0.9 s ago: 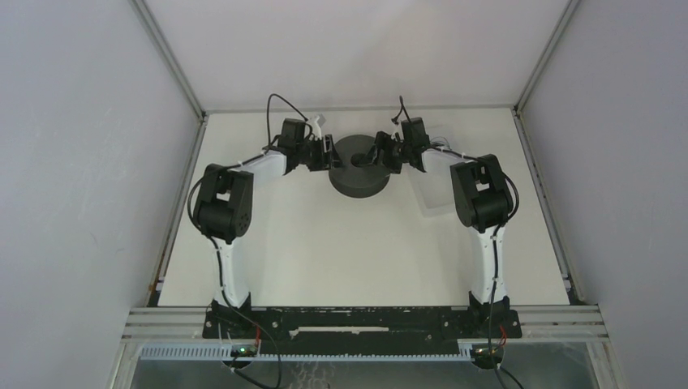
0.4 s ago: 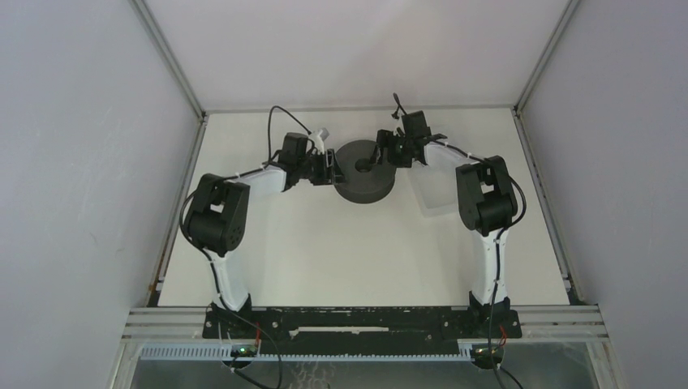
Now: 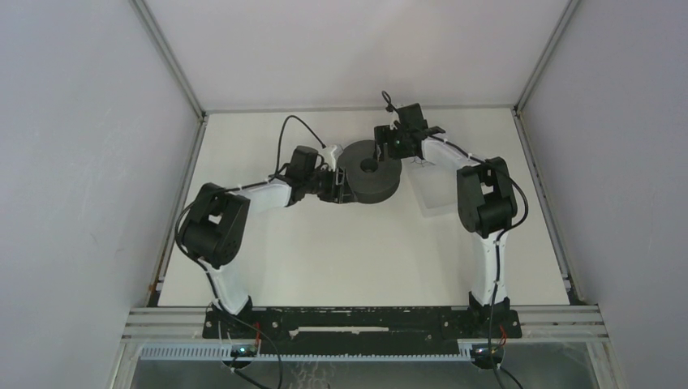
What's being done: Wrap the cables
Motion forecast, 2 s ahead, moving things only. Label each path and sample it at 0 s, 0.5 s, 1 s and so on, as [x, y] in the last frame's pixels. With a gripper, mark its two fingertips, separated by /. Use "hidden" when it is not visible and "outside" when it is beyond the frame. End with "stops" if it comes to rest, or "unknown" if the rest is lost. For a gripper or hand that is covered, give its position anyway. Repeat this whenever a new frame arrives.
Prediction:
robot's left gripper: [346, 196]/[356, 198] [316, 180]/[333, 187] [225, 144]/[255, 143] [212, 150]/[245, 150] [218, 152]/[251, 155]
robot's right gripper: [376, 158]/[396, 155] [397, 141]/[422, 133] [456, 124]/[492, 119] [455, 161]/[488, 155] [457, 159]/[489, 152]

